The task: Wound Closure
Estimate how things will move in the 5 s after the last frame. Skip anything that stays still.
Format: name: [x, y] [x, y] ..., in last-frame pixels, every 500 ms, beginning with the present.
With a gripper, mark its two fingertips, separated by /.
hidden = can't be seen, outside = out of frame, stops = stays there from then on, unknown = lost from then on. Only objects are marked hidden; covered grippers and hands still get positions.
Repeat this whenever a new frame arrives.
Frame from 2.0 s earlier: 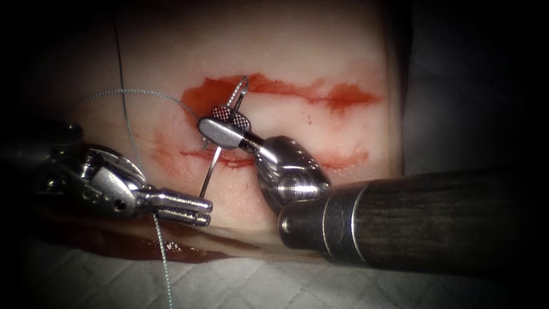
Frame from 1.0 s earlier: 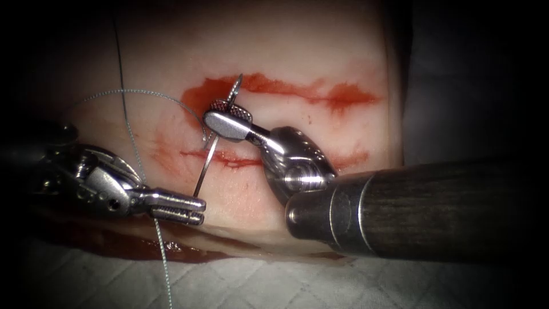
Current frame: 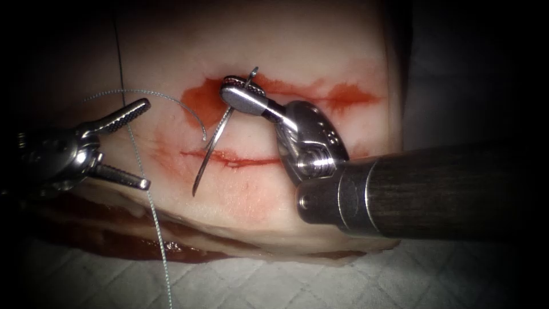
curved metal suture needle: [221, 127] [227, 103] [237, 74] [234, 70] [228, 78] [232, 78] [234, 77] [229, 79] [226, 82] [225, 88] [221, 94]
left gripper: [148, 103]/[148, 185] [164, 143]/[164, 170] [170, 158]/[171, 163] [184, 157]/[184, 163] [198, 145]/[197, 151] [201, 157]/[199, 164] [210, 152]/[208, 157] [208, 147]/[207, 152] [210, 148]/[207, 152] [200, 154]/[197, 158] [190, 160]/[186, 164]
right gripper: [221, 91]/[224, 81] [231, 62]/[236, 49] [248, 26]/[256, 15] [242, 20]/[249, 7] [231, 27]/[237, 10] [237, 27]/[243, 10] [239, 27]/[245, 11] [232, 28]/[237, 12] [226, 30]/[232, 13] [220, 44]/[224, 27] [209, 57]/[212, 41]

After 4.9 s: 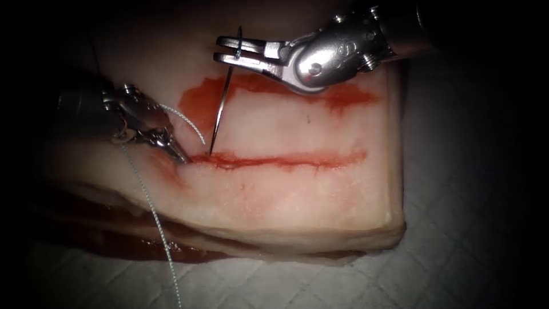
curved metal suture needle: [225, 94] [211, 96] [206, 106] [203, 116] [202, 123] [200, 130] [199, 135] [196, 138] [195, 142] [197, 148] [199, 153]
left gripper: [190, 160]/[186, 163] [190, 163]/[186, 167] [189, 165]/[185, 170] [188, 167]/[183, 171] [186, 169]/[181, 174] [187, 170]/[181, 174] [187, 170]/[182, 174] [188, 172]/[182, 176] [188, 174]/[183, 178] [188, 177]/[183, 181] [189, 171]/[182, 182]
right gripper: [214, 57]/[217, 40] [192, 61]/[195, 46] [181, 77]/[182, 63] [176, 90]/[177, 76] [172, 94]/[172, 81] [170, 101]/[169, 88] [168, 108]/[167, 94] [168, 109]/[168, 95] [169, 111]/[169, 97] [171, 116]/[172, 102] [177, 117]/[179, 104]

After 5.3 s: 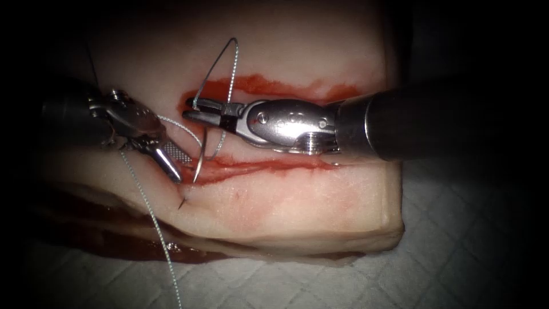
curved metal suture needle: [201, 154] [212, 153] [212, 149] [212, 145] [211, 142] [209, 146] [206, 150] [203, 157] [201, 163] [195, 179] [178, 181]
left gripper: [190, 160]/[180, 182] [165, 84]/[146, 123] [171, 112]/[151, 153] [177, 140]/[157, 183] [182, 162]/[162, 208] [182, 161]/[163, 209] [183, 160]/[165, 210] [188, 172]/[175, 209] [194, 184]/[186, 207] [197, 200]/[192, 215] [189, 187]/[186, 197]
right gripper: [183, 113]/[186, 101] [196, 111]/[199, 99] [199, 107]/[202, 96] [202, 104]/[205, 94] [204, 103]/[207, 94] [200, 111]/[203, 103] [196, 118]/[200, 112] [192, 127]/[199, 115] [187, 135]/[198, 118] [185, 144]/[201, 117] [196, 137]/[219, 98]

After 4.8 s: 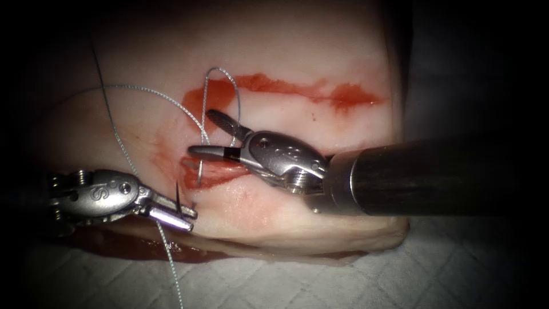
curved metal suture needle: [188, 196] [164, 158] [89, 120] hidden hidden hidden hidden hidden hidden hidden hidden
braided blue-grey suture thread: [155, 137] [157, 153] [147, 149] [140, 141] [137, 151] [137, 155] [135, 148] stops
left gripper: [196, 215]/[192, 228] [178, 146]/[178, 150] [84, 50]/[81, 58] outside outside outside outside outside outside outside outside
right gripper: [187, 151]/[208, 112] [210, 116]/[236, 77] [180, 114]/[200, 75] [142, 149]/[147, 132] [146, 206]/[145, 197] [169, 279]/[167, 273] [186, 223]/[185, 216] [193, 171]/[193, 161] [193, 181]/[193, 167] [193, 184]/[193, 167] [180, 184]/[180, 175]

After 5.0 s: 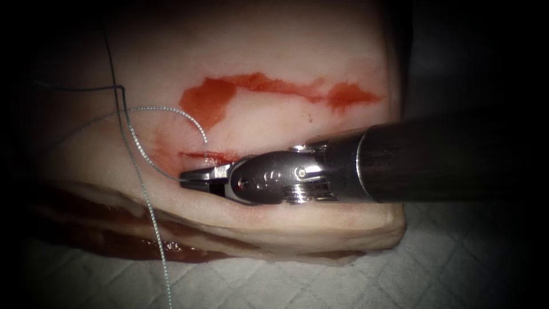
braided blue-grey suture thread: [135, 147] [152, 120] [160, 112] [184, 140] [183, 136] [180, 133] [178, 129] [175, 124] [171, 117] [171, 113] [181, 118]
right gripper: [180, 184]/[180, 175] [228, 58]/[230, 46] [311, 0]/[315, 0] [284, 139]/[294, 97] [313, 125]/[323, 87] [266, 144]/[272, 119] [219, 163]/[221, 152] [217, 161]/[219, 154] [228, 155]/[229, 147] [280, 117]/[282, 108] outside

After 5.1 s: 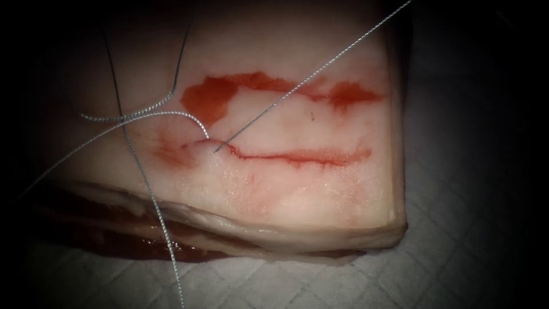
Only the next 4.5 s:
braided blue-grey suture thread: [183, 119] [195, 143] [199, 143] [203, 142] [206, 144] [207, 153] [208, 162] [209, 170] [208, 168] [197, 145]
right gripper: outside [309, 163]/[325, 116] [340, 149]/[357, 96] [372, 135]/[388, 76] [384, 127]/[400, 66] [319, 145]/[330, 98] [254, 163]/[260, 130] [202, 178]/[204, 156] [191, 177]/[193, 158] [270, 122]/[272, 112]

